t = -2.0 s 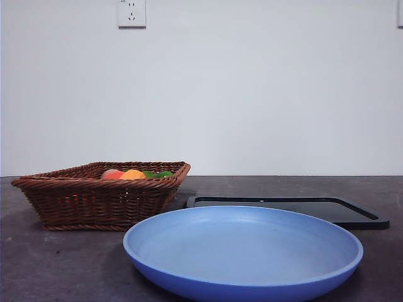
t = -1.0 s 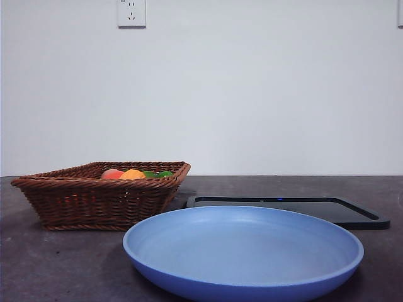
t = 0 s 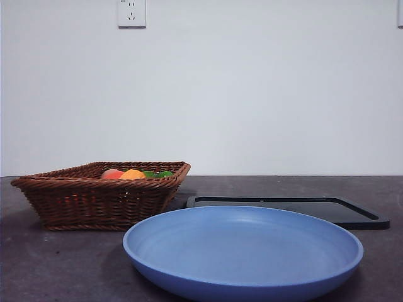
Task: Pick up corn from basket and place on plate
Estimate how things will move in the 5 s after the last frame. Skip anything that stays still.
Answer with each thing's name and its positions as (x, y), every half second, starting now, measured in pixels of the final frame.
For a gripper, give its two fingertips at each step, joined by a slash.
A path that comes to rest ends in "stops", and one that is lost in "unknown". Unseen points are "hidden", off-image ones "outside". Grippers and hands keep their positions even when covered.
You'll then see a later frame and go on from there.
blue plate: (243, 253) (243, 253) (243, 253) (243, 253) (252, 251) (279, 232) (312, 127) (327, 115) (327, 114) (327, 113) (311, 139)
orange-yellow corn cob: (132, 182) (132, 182) (132, 182) (132, 182) (132, 182) (132, 182) (132, 182) (132, 182) (132, 182) (130, 185) (129, 119)
left gripper: outside outside outside outside outside outside (39, 89)/(83, 64) (100, 154)/(144, 150) (106, 188)/(150, 185) (115, 195)/(145, 193) (113, 123)/(148, 123)
right gripper: outside outside (366, 120)/(388, 140) (322, 201)/(352, 217) (320, 232)/(338, 239) (346, 206)/(353, 211) (387, 112)/(393, 118) (398, 100)/(402, 106) (397, 100)/(402, 106) (396, 98)/(402, 105) (380, 127)/(387, 133)

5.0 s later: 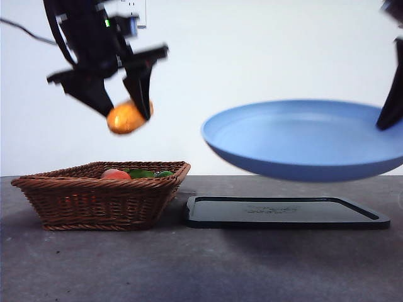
blue plate: (310, 140) (271, 154) (270, 158) (271, 155) (269, 163) (265, 198) stops
orange-yellow corn cob: (129, 116) (209, 104) (240, 143) (244, 139) (248, 151) (242, 187) stops
left gripper: (113, 120)/(149, 120) (190, 114)/(231, 106) (219, 139)/(262, 133) (221, 107)/(264, 87) (195, 11)/(237, 0) outside outside outside (165, 8)/(208, 0) outside outside
right gripper: (380, 128)/(386, 134) (336, 158)/(341, 163) (336, 159)/(341, 164) (336, 159)/(341, 164) (325, 165)/(329, 169) (318, 201)/(323, 205) (310, 190)/(331, 202) (328, 77)/(351, 93) (342, 15)/(360, 32) (318, 1)/(335, 5) outside

